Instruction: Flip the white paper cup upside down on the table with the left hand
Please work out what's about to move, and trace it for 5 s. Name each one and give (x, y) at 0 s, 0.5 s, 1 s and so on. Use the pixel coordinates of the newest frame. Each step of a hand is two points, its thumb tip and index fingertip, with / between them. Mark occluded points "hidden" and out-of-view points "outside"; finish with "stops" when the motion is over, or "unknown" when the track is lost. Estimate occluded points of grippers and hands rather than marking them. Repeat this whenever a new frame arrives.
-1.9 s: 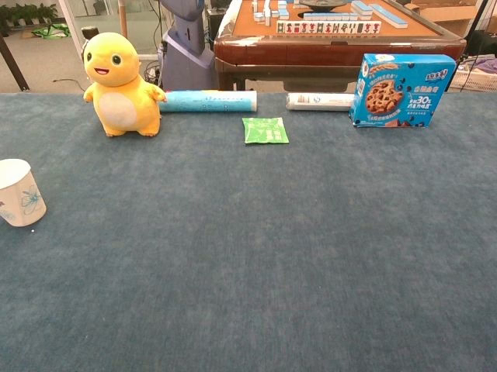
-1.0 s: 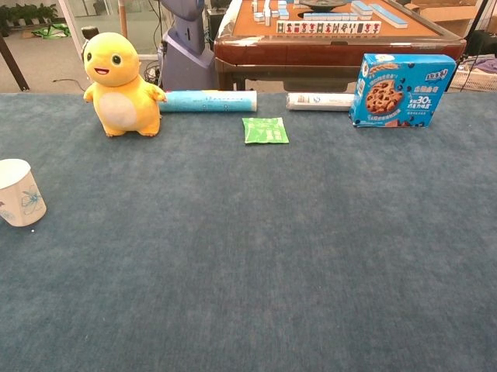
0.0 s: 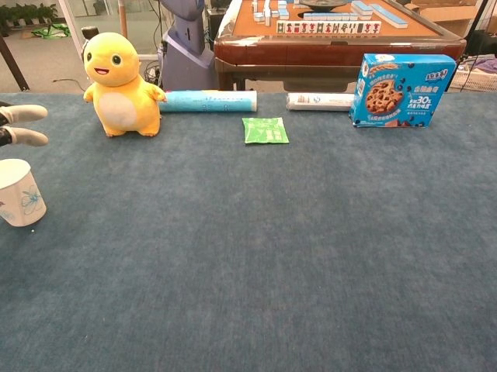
white paper cup: (16, 192) (16, 192) (16, 192) (16, 192) (13, 190) (11, 189) (9, 188) (8, 188) (7, 188) (10, 189) (25, 200)
five-fingered robot hand: (0, 194)/(47, 142) (0, 213)/(59, 163) (2, 221)/(60, 171) (8, 217)/(57, 178) (3, 200)/(44, 169) (0, 198)/(30, 173) (0, 197)/(26, 172) (0, 196)/(23, 171) (0, 195)/(20, 170) (0, 193)/(19, 169) (9, 200)/(30, 176)

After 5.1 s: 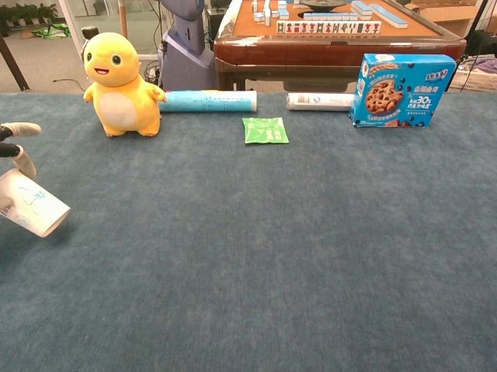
white paper cup: (29, 203) (47, 201) (47, 197) (32, 214) (29, 223) stops
five-fingered robot hand: (11, 202)/(33, 177) (40, 196)/(59, 178) (42, 187)/(60, 168) (31, 188)/(55, 161) (20, 193)/(50, 154) (20, 215)/(58, 164) (21, 243)/(64, 177) (39, 242)/(72, 183) (42, 243)/(69, 191) (50, 243)/(73, 193) (46, 245)/(66, 200)

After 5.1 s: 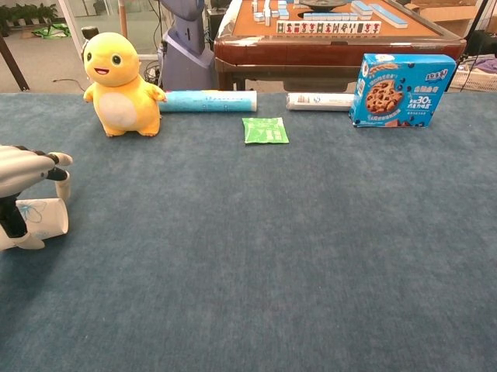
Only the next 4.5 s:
white paper cup: (29, 223) (29, 225) (36, 218) (53, 193) (58, 169) (46, 178) (45, 188) (52, 205) (57, 215) (57, 215)
five-fingered robot hand: (44, 246)/(64, 202) (40, 241)/(61, 205) (55, 225)/(68, 195) (74, 193)/(84, 163) (70, 163)/(76, 134) (54, 173)/(62, 142) (51, 184)/(60, 150) (45, 190)/(54, 145) outside outside

